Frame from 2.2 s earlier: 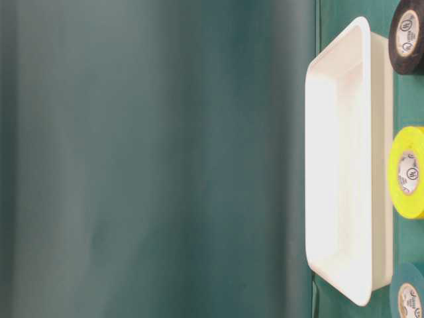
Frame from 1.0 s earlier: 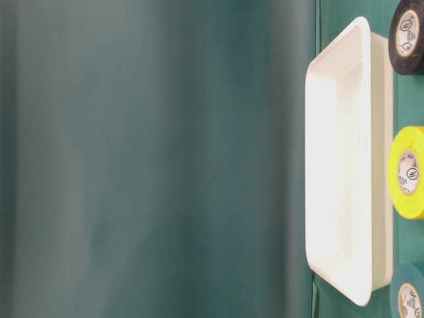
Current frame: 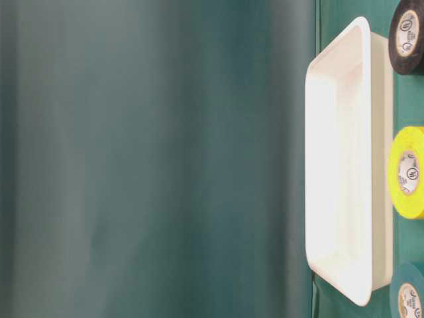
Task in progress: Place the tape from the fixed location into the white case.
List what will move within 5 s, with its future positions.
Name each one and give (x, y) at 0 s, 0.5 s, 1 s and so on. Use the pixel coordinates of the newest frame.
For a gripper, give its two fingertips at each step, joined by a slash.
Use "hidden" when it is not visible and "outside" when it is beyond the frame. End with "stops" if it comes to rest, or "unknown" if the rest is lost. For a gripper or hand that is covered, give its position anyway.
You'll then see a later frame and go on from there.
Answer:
robot's left gripper: outside outside outside (123, 289)/(102, 309) (131, 282)/(112, 300) (199, 286)/(187, 295) (225, 300)/(220, 302) (225, 302)/(220, 301) (222, 294)/(216, 292) (272, 292)/(278, 287) (336, 289)/(359, 285)

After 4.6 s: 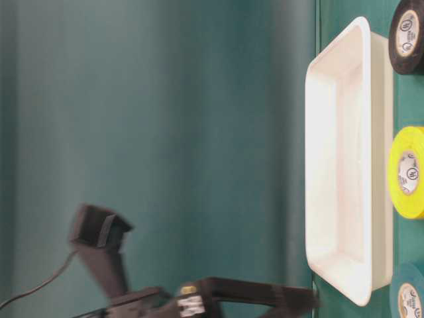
teal tape roll: (413, 305) (413, 305) (413, 305) (413, 305) (414, 305) (416, 305) (413, 306) (410, 307) (368, 306) (301, 306) (185, 313)
robot's left gripper: (287, 292)/(296, 286) (340, 288)/(363, 283) (373, 294)/(404, 287) (391, 294)/outside (413, 296)/outside (413, 295)/outside (421, 293)/outside (420, 295)/outside (392, 301)/(400, 300) (303, 298)/(306, 298) (179, 309)/(175, 310)

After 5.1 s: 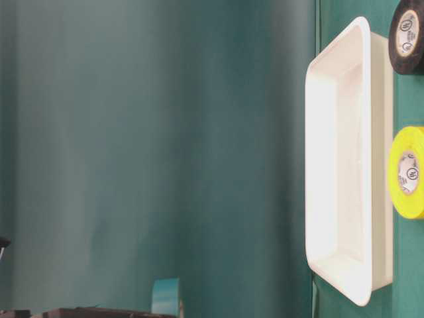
teal tape roll: (166, 314) (153, 315) (153, 315) (157, 309) (161, 307) (168, 279) (176, 227) (181, 192) (226, 181) (294, 177) (339, 175)
robot's left gripper: (170, 314)/(166, 315) (152, 316)/(148, 317) (152, 316)/(148, 317) (154, 307)/(150, 307) (158, 294)/(156, 291) (164, 284)/(162, 281) (169, 215)/(168, 211) (171, 174)/(171, 169) (207, 168)/(208, 163) (288, 162)/(292, 158) (330, 163)/(334, 158)

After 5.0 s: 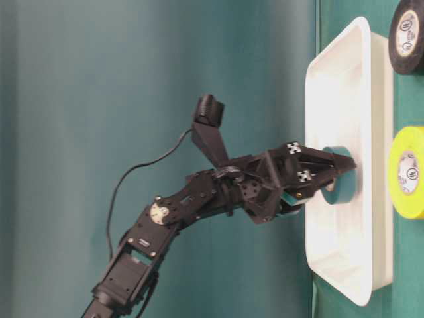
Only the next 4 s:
teal tape roll: (339, 175) (346, 174) (349, 174) stops
robot's left gripper: (328, 163)/(333, 158) (339, 160)/(344, 155) (336, 166)/(354, 151) (334, 166)/(357, 149) (270, 164)/(284, 146) (214, 170)/(220, 153) (170, 179)/(169, 164) (167, 180)/(165, 165) (167, 180)/(165, 165)

